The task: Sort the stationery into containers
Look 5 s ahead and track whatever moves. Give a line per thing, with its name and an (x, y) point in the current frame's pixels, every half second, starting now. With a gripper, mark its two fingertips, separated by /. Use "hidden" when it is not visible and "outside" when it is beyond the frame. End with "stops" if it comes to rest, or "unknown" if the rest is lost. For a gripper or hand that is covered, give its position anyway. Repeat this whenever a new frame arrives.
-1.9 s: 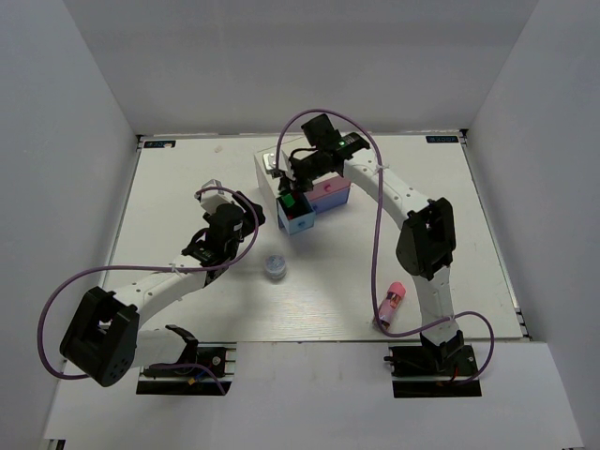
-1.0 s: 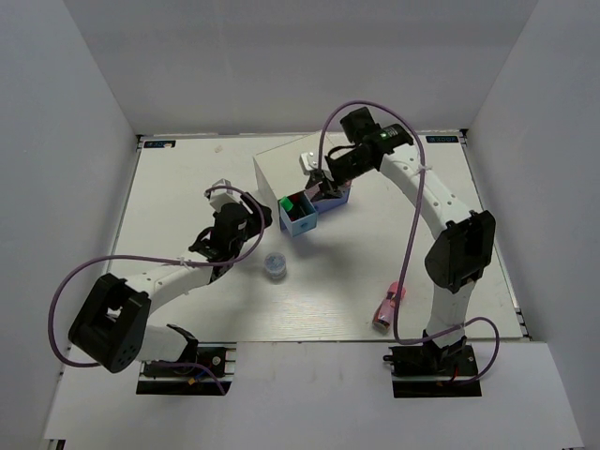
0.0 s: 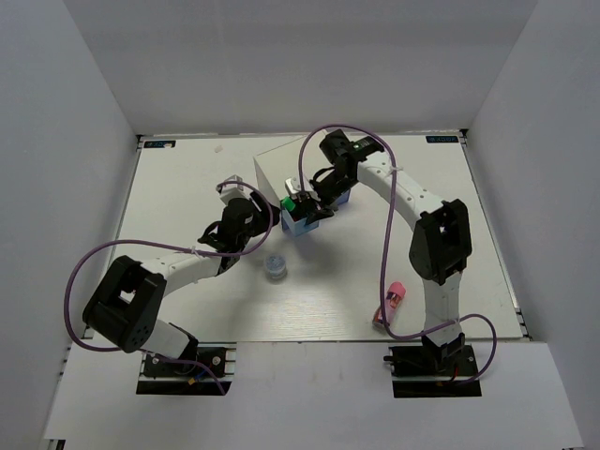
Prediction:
small light blue drawer: (298, 214) (298, 214) (298, 214) (303, 217) (307, 221) (308, 222) (308, 222) (305, 220) (298, 214) (291, 204) (291, 204)
green-capped highlighter: (291, 207) (291, 207) (291, 207) (296, 210) (300, 214) (302, 217) (303, 216) (303, 215) hidden hidden hidden
robot's left gripper: (262, 217)/(278, 209) (263, 220)/(279, 213) (267, 222)/(282, 216) (268, 220)/(283, 214) (267, 217)/(282, 211) (266, 216)/(282, 210) (253, 223)/(269, 217) (241, 243)/(258, 235) (237, 246)/(258, 236) stops
robot's right gripper: (305, 224)/(301, 216) (302, 222)/(301, 220) (301, 222)/(301, 221) (307, 226)/(307, 225) (311, 230)/(311, 230) (314, 238)/(299, 212) (315, 225)/(309, 210) (325, 245)/(325, 245) (313, 230)/(313, 230) (299, 213)/(299, 213) (305, 222)/(305, 222)

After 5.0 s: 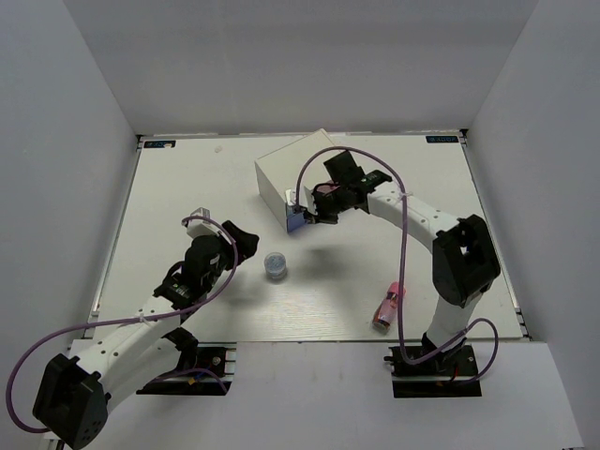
white drawer cabinet: (304, 180) (301, 178) (299, 174) (301, 169) stops
small light blue drawer: (292, 204) (285, 199) (278, 192) (275, 185) stops
pink drawer: (332, 186) hidden (319, 185) (316, 181) stops
wide purple-blue drawer: (320, 208) (315, 207) (307, 204) (303, 199) stops
robot's right gripper: (305, 222)/(305, 222) (289, 202)/(289, 201) (278, 196)/(278, 193) (271, 189)/(272, 183) (294, 202)/(304, 178) (302, 199)/(310, 196) (308, 195)/(319, 196) (311, 186)/(322, 188) (314, 180)/(320, 181) stops

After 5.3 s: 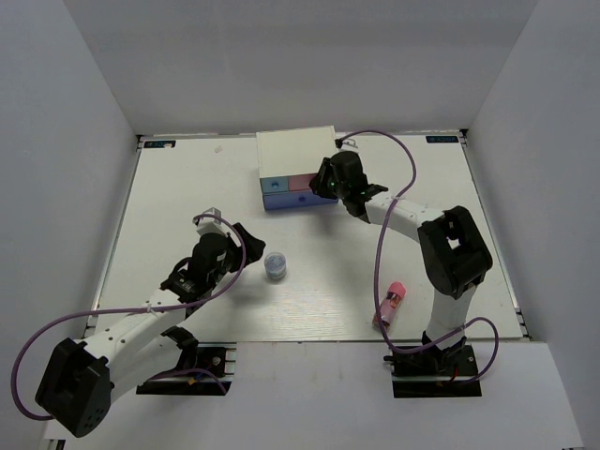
clear round paper clip jar: (275, 266) (275, 266) (275, 266) (275, 266) (275, 266) (275, 266) (275, 266) (284, 260) (294, 250) (296, 238) (301, 233)
robot's left gripper: (241, 251)/(263, 243) (244, 250)/(265, 242) (247, 250)/(269, 244) (248, 248)/(271, 243) (258, 243)/(283, 247) (269, 251)/(293, 263) (265, 262)/(287, 273) (275, 249)/(294, 258) (282, 246)/(299, 257) (284, 230)/(302, 241) (289, 224)/(307, 237)
robot's right gripper: (313, 183)/(318, 184) (315, 192)/(320, 192) (319, 203)/(324, 204) (310, 209)/(326, 212) (315, 226)/(331, 224) (322, 233)/(340, 221) (324, 231)/(344, 219) (320, 236)/(337, 224) (306, 233)/(315, 227) (304, 231)/(313, 229) (298, 225)/(311, 225)

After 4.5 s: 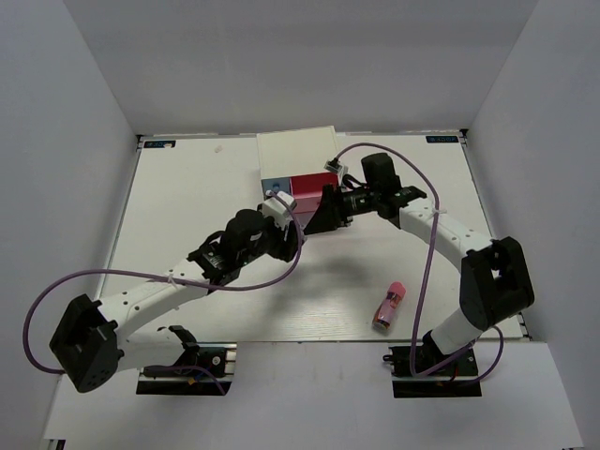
clear round paper clip jar: (296, 237) (301, 233) (304, 230) (305, 219) (308, 191) (317, 178) (321, 179) (319, 183) hidden hidden hidden
robot's left gripper: (285, 228)/(303, 240) (290, 224)/(307, 236) (291, 222)/(309, 234) (285, 214)/(312, 230) (267, 209)/(296, 223) (255, 227)/(284, 237) (255, 228)/(284, 238) stops
robot's right gripper: (304, 231)/(313, 228) (298, 225)/(310, 225) (298, 223)/(305, 224) (298, 222)/(305, 222) (302, 190)/(311, 187) (318, 169)/(331, 165) (319, 179)/(333, 173) (315, 184)/(331, 177) (313, 184)/(333, 176) (314, 192)/(314, 192) (314, 216)/(314, 216)

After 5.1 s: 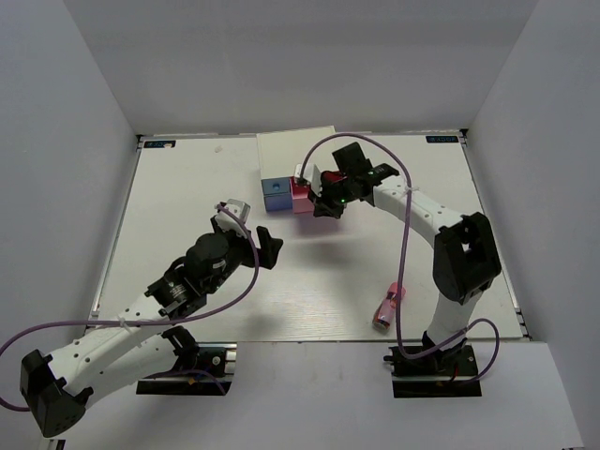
robot's left gripper: (252, 231)/(281, 239) (252, 239)/(281, 242) (256, 243)/(283, 240) (258, 247)/(283, 240) (280, 245)/(293, 240) (286, 233)/(297, 223) (295, 214)/(303, 206) (297, 209)/(304, 201) (302, 207)/(307, 200) (301, 204)/(306, 197) (297, 203)/(302, 195)
robot's right gripper: (314, 214)/(314, 214) (314, 189)/(314, 189) (309, 182)/(309, 182) (315, 212)/(332, 188) (330, 213)/(332, 211) (346, 213)/(349, 212) (359, 213)/(363, 212) (365, 211)/(369, 210) stops

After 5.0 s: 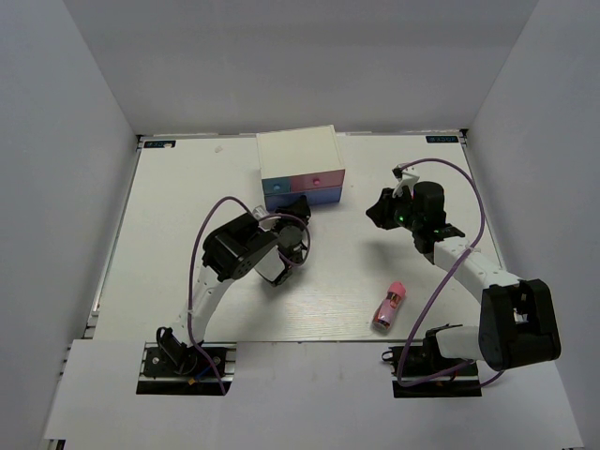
robot's left gripper: (297, 203)/(302, 195) (299, 201)/(301, 197) (296, 204)/(297, 202) (298, 204)/(302, 198) (303, 202)/(307, 196) (304, 201)/(306, 199) (301, 205)/(304, 203) (301, 207)/(303, 204) stops
robot's right gripper: (368, 211)/(372, 210) (368, 211)/(373, 210) (367, 212)/(372, 211) (367, 212)/(372, 211) (367, 212)/(372, 211) (367, 212)/(372, 211) (367, 212)/(372, 211) (356, 215)/(356, 215) (336, 183)/(336, 183) (329, 185)/(329, 184) (325, 183)/(325, 183)

